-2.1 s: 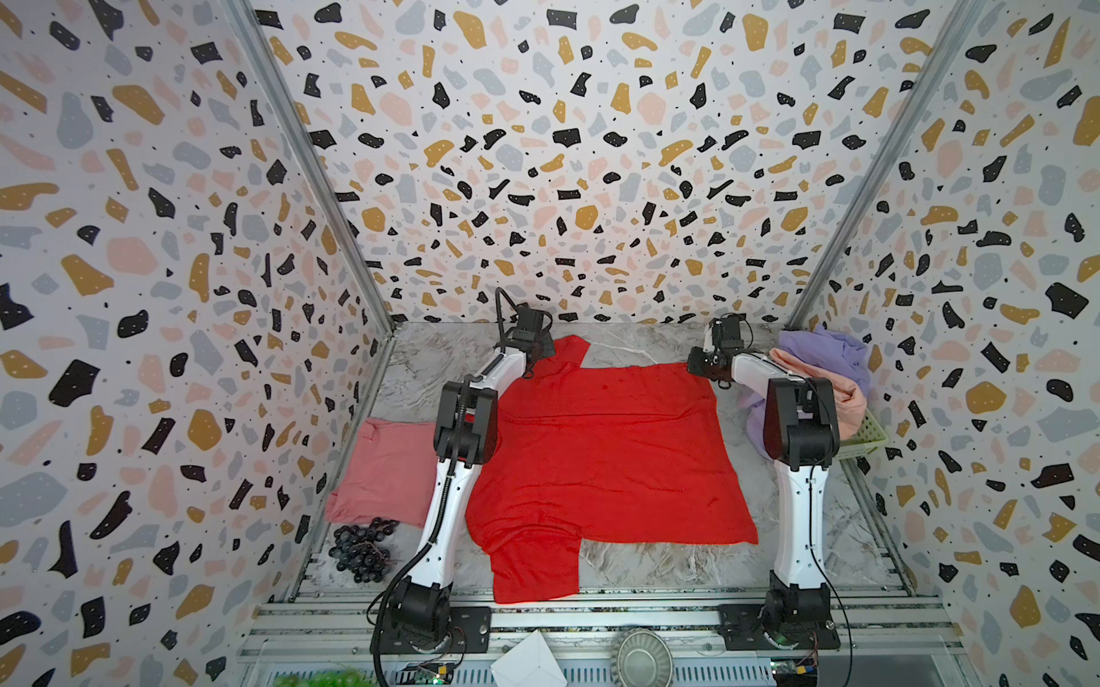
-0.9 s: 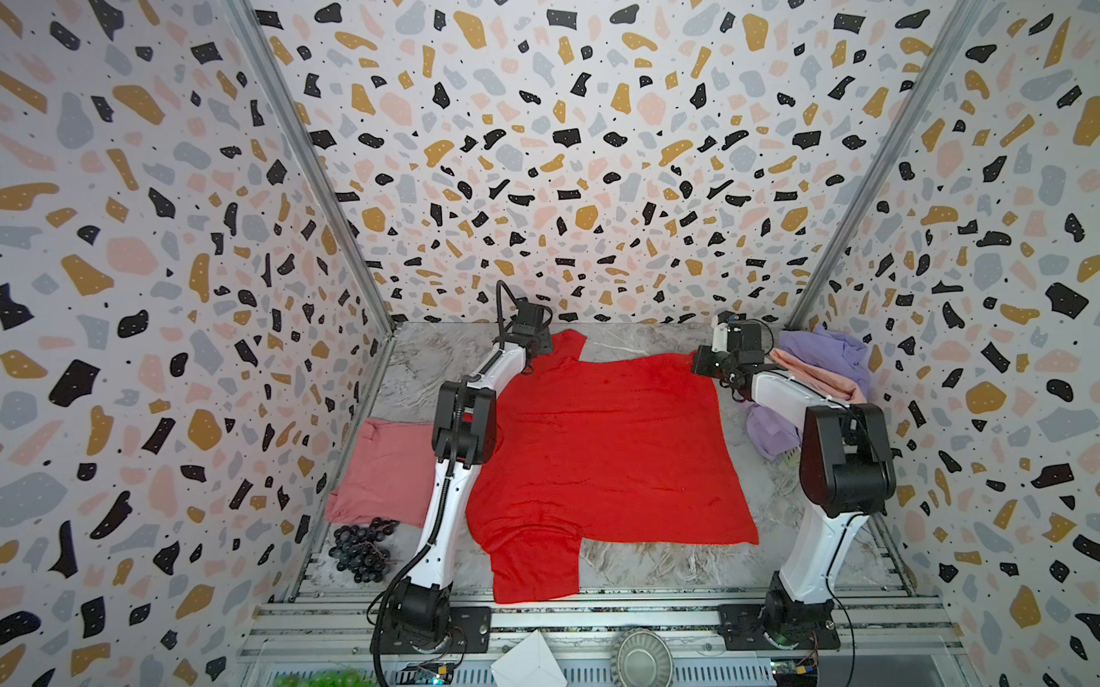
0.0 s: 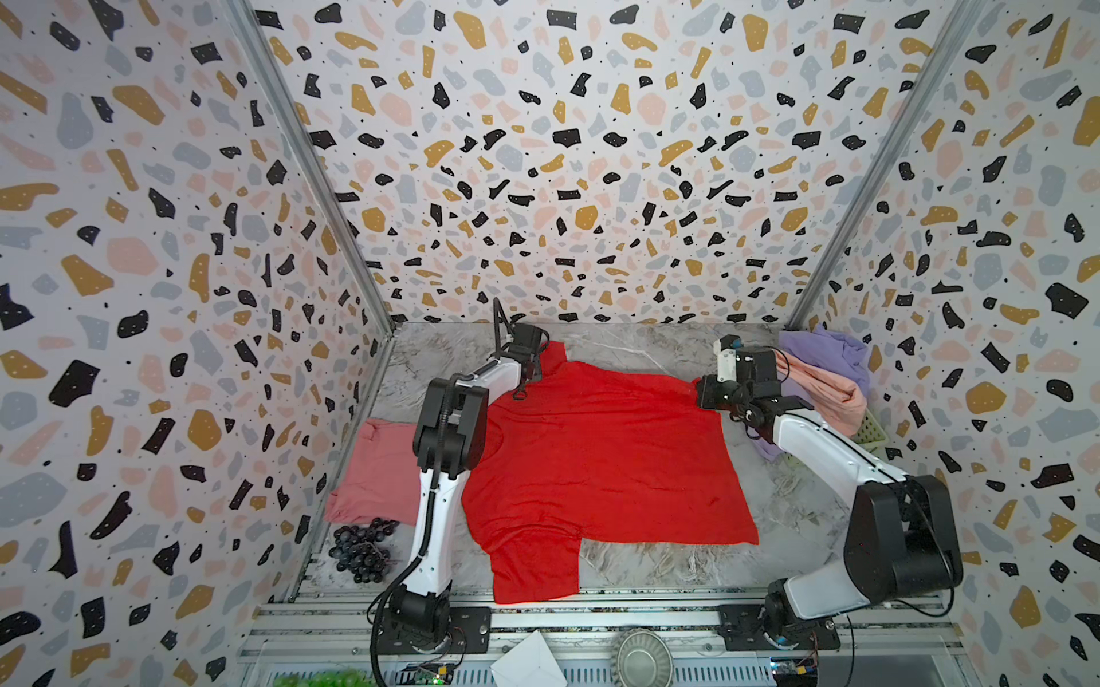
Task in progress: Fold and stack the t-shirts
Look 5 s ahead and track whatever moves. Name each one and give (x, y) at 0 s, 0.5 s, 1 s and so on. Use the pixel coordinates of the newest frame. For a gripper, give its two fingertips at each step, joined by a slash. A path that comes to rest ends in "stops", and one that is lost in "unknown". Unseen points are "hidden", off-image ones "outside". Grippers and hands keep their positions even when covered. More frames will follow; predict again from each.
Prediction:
red t-shirt: (593, 469) (592, 475) (592, 477) (593, 477) (593, 477) (593, 477) (593, 476) (593, 467) (593, 459) (592, 449) (591, 441)
robot's left gripper: (511, 372)/(529, 370) (502, 374)/(524, 371) (533, 369)/(553, 368) (553, 360)/(574, 361) (557, 353)/(575, 355) (564, 354)/(569, 354) (563, 355)/(563, 355) (560, 355)/(560, 355) (544, 326)/(544, 326) (523, 308)/(523, 308) (511, 311)/(511, 311)
robot's right gripper: (695, 385)/(696, 385) (708, 404)/(708, 404) (702, 409)/(703, 409) (701, 413)/(702, 413) (701, 415)/(701, 415) (702, 416)/(702, 416) (705, 410)/(705, 410) (708, 407)/(708, 407) (721, 384)/(721, 384) (732, 359)/(732, 360) (734, 355)/(734, 355)

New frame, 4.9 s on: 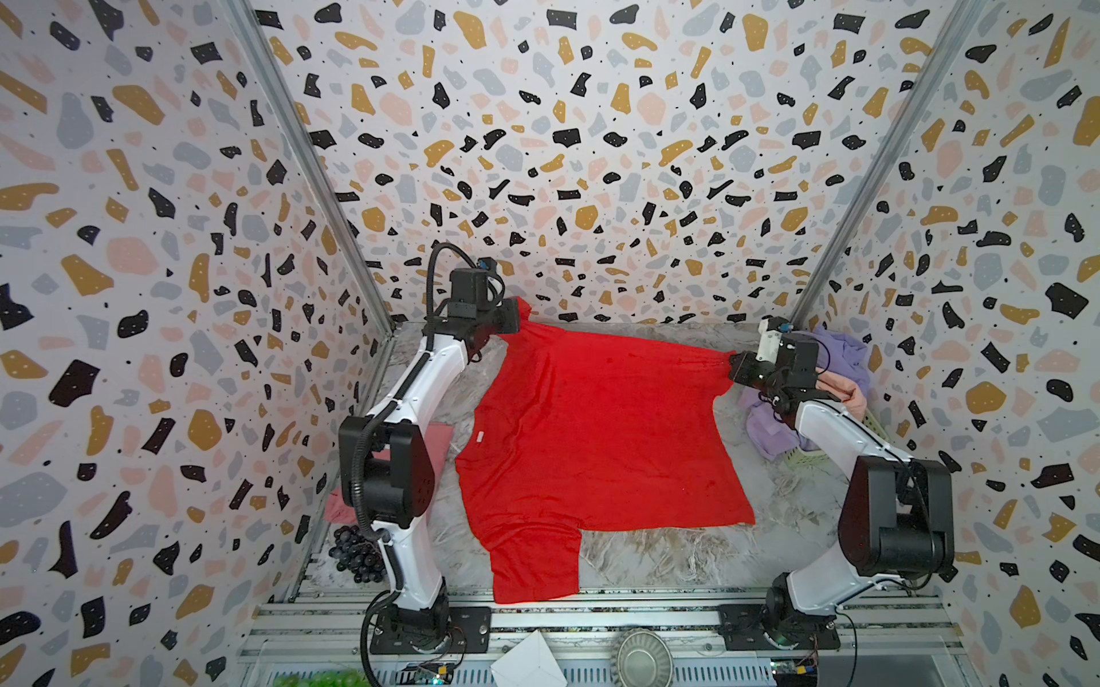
red t-shirt: (591, 441) (591, 440) (591, 440) (593, 447) (593, 448) (591, 444) (590, 438) (589, 452) (589, 466) stops
robot's left gripper: (513, 309)/(513, 309) (514, 310)/(515, 310) (515, 318)/(515, 318) (512, 326)/(514, 326) (511, 325)/(511, 325) (498, 318)/(498, 318) (489, 297)/(489, 297) (492, 344)/(492, 344) (481, 381)/(507, 378) (503, 393)/(526, 391) (506, 386)/(524, 380)
robot's right gripper: (732, 357)/(732, 357) (730, 349)/(731, 349) (728, 350)/(729, 350) (725, 355)/(726, 355) (728, 355)/(729, 356) (727, 351)/(728, 351) (721, 346)/(721, 346) (720, 362)/(721, 362) (731, 366)/(753, 374) (692, 389)/(708, 395) (674, 393)/(686, 400)

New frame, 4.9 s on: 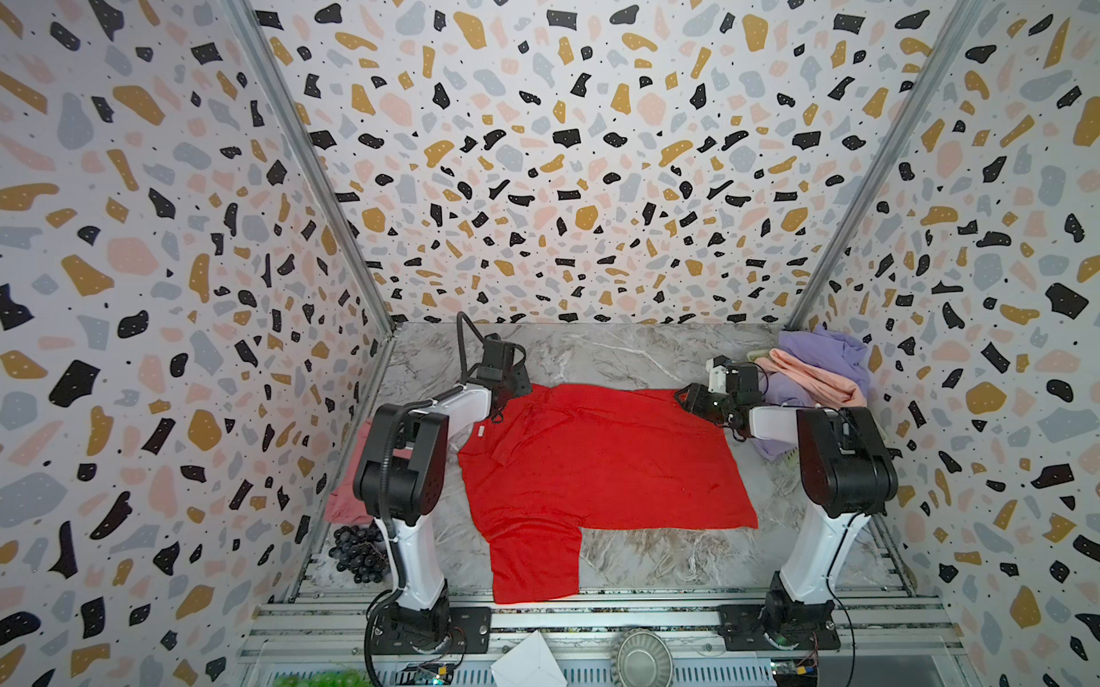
red t-shirt: (589, 467) (587, 463) (588, 449) (591, 427) stops
robot's left gripper: (506, 383)/(526, 377) (493, 387)/(508, 377) (485, 384)/(499, 373) (489, 358)/(502, 348) (481, 356)/(497, 346) (464, 347)/(489, 337) (487, 399)/(518, 384) (484, 443)/(519, 429) (475, 489)/(513, 474) (491, 517)/(522, 505) (515, 545)/(542, 538)
robot's right gripper: (675, 394)/(688, 400) (683, 391)/(695, 398) (684, 376)/(696, 383) (678, 348)/(688, 355) (686, 346)/(698, 354) (700, 345)/(719, 353) (713, 402)/(743, 414) (709, 436)/(740, 450) (704, 468)/(735, 482) (709, 475)/(740, 490) (720, 464)/(749, 483)

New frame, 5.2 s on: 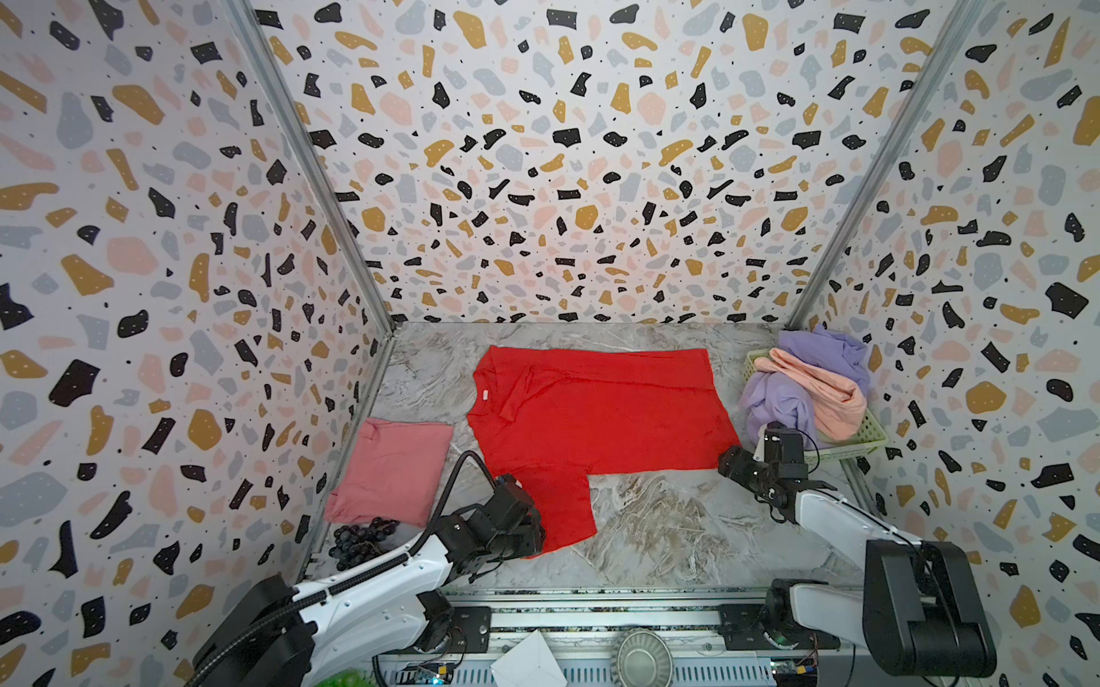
red t-shirt: (591, 424) (591, 424) (590, 419) (600, 402) (600, 397) (600, 397) (600, 397) (600, 395) (598, 418) (600, 438) (605, 447)
robot's left gripper: (526, 542)/(545, 537) (537, 539)/(537, 539) (528, 509)/(528, 509) (522, 409)/(522, 409) (512, 358)/(512, 358) (484, 342)/(521, 334) (508, 388)/(541, 375) (520, 403)/(550, 386) (534, 362)/(562, 350) (593, 360)/(620, 356) (595, 359)/(623, 356)
robot's right gripper: (720, 457)/(745, 473) (726, 458)/(726, 458) (735, 444)/(735, 444) (725, 411)/(725, 411) (716, 391)/(716, 391) (708, 370)/(726, 382) (681, 357)/(699, 364) (666, 374)/(681, 379) (640, 446)/(655, 449) (596, 497)/(612, 496) (611, 512)/(630, 509)

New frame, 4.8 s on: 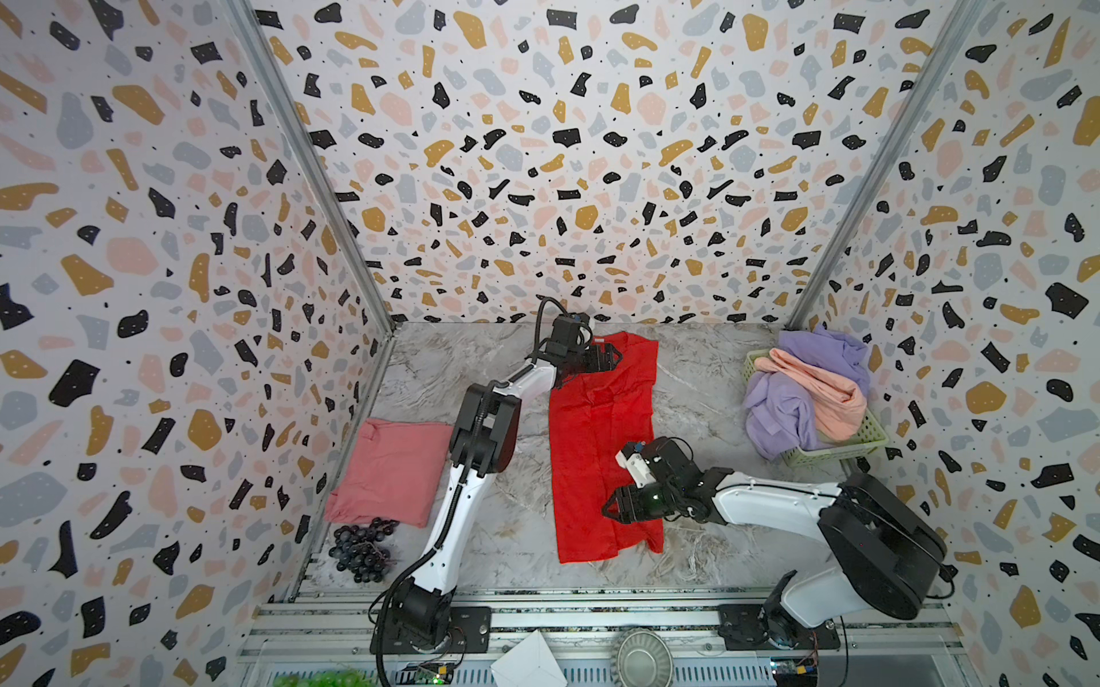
red t-shirt: (605, 447) (605, 446) (605, 445) (605, 445) (605, 445) (605, 447) (603, 446) (603, 443) (603, 413) (603, 400) (603, 400)
robot's left gripper: (597, 360)/(624, 357) (582, 356)/(613, 355) (545, 475)/(581, 473) (536, 558)/(566, 554) (562, 558)/(573, 556) (559, 557)/(559, 557) (559, 557)/(559, 557) (558, 546)/(558, 546) (562, 455)/(562, 455) (563, 400)/(574, 399) (539, 381)/(563, 376)
robot's right gripper: (602, 511)/(621, 510) (633, 488)/(653, 488) (649, 521)/(669, 520) (654, 547)/(674, 548) (648, 543)/(668, 545) (653, 542)/(673, 546) (653, 552)/(656, 552) (661, 538)/(661, 538) (646, 444)/(646, 444) (642, 404)/(647, 405) (653, 392)/(668, 397)

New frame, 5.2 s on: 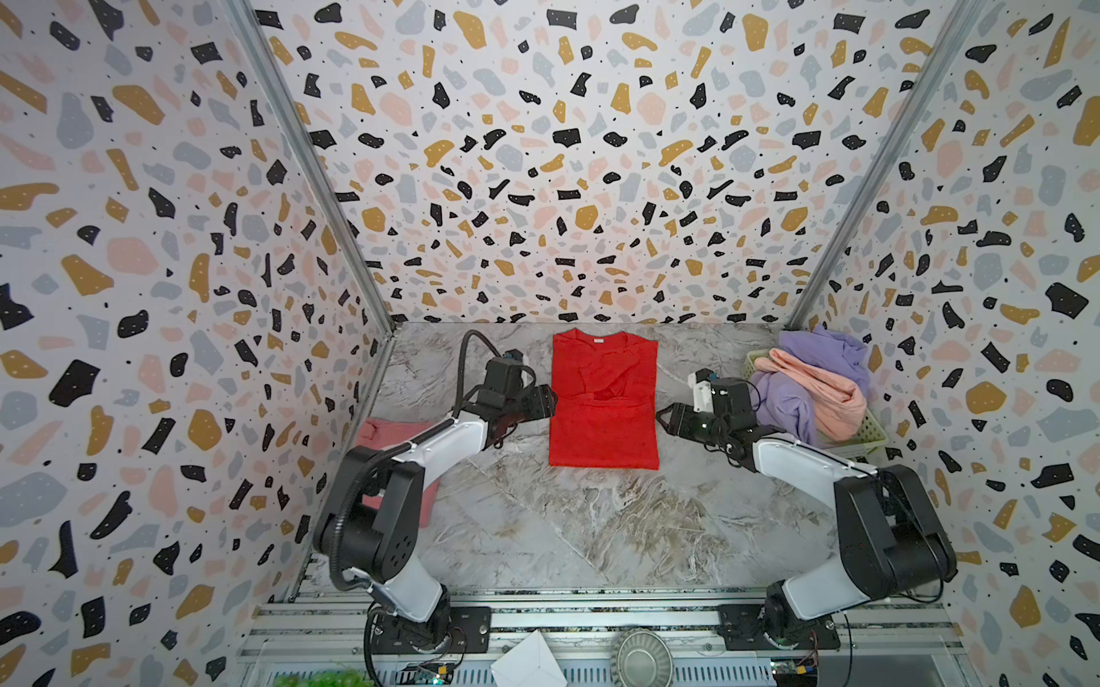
red t-shirt: (603, 400) (603, 400) (603, 400) (601, 417) (596, 459) (597, 437) (596, 419) (598, 415) (603, 416) stops
robot's left gripper: (532, 403)/(557, 397) (533, 468)/(555, 460) (554, 468)/(565, 460) (561, 462)/(561, 462) (566, 529)/(566, 529) (571, 448)/(571, 448) (560, 390)/(560, 390) (531, 374)/(549, 364) (525, 411)/(548, 402) (555, 438)/(566, 434) (611, 445)/(614, 443)
robot's right gripper: (655, 415)/(671, 420) (652, 476)/(666, 486) (639, 459)/(649, 470) (642, 462)/(642, 462) (649, 516)/(649, 516) (637, 447)/(637, 447) (626, 382)/(629, 383) (633, 364)/(649, 372) (623, 419)/(646, 430) (624, 440)/(642, 457) (642, 454)/(655, 475)

